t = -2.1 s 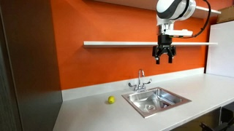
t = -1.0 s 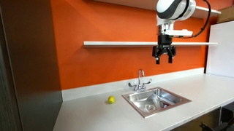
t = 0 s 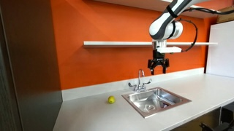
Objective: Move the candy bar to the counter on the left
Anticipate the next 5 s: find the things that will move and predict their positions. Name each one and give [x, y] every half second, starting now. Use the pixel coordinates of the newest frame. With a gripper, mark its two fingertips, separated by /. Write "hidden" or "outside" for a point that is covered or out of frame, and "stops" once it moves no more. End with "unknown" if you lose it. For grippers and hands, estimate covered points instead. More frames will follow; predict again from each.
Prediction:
gripper: [163, 73]/[153, 75] [161, 80]/[151, 82] [161, 88]/[151, 90] [163, 95]/[153, 97] [164, 100]/[155, 101] [166, 104]/[157, 105] stops

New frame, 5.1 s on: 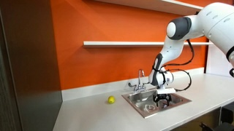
purple candy bar: [166, 107] [166, 107] [166, 107] [166, 107] [166, 107] [166, 107] [166, 107] [165, 107] [164, 107] [163, 104] [162, 99]
gripper: [168, 105]/[158, 106] [168, 107]/[157, 107] [168, 107]/[157, 106] [169, 108]/[159, 106] [170, 108]/[159, 106] [170, 109]/[160, 107] [170, 109]/[161, 108] [166, 109]/[163, 109] [165, 109]/[162, 108] [165, 106]/[162, 105] [165, 100]/[162, 100]

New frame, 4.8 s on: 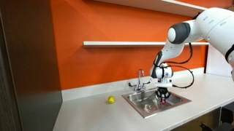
purple candy bar: [163, 101] [162, 97] [161, 94] [156, 92] [148, 92] [140, 92] [135, 96] [132, 101] [128, 107] [127, 109] [127, 111]
gripper: [165, 102]/[162, 102] [165, 97]/[162, 97] [163, 94]/[160, 94] [158, 91]/[155, 92] [151, 89]/[148, 90] [142, 91]/[139, 92] [135, 95]/[132, 97] [130, 101]/[128, 103] [129, 106]/[127, 108] [129, 108]/[127, 110] [129, 109]/[126, 111]

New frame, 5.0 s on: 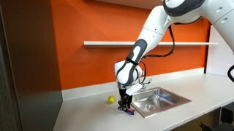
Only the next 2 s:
gripper: [129, 109]/[126, 111] [131, 104]/[125, 109] [136, 97]/[129, 102] [145, 95]/[137, 100] [155, 98]/[147, 102]

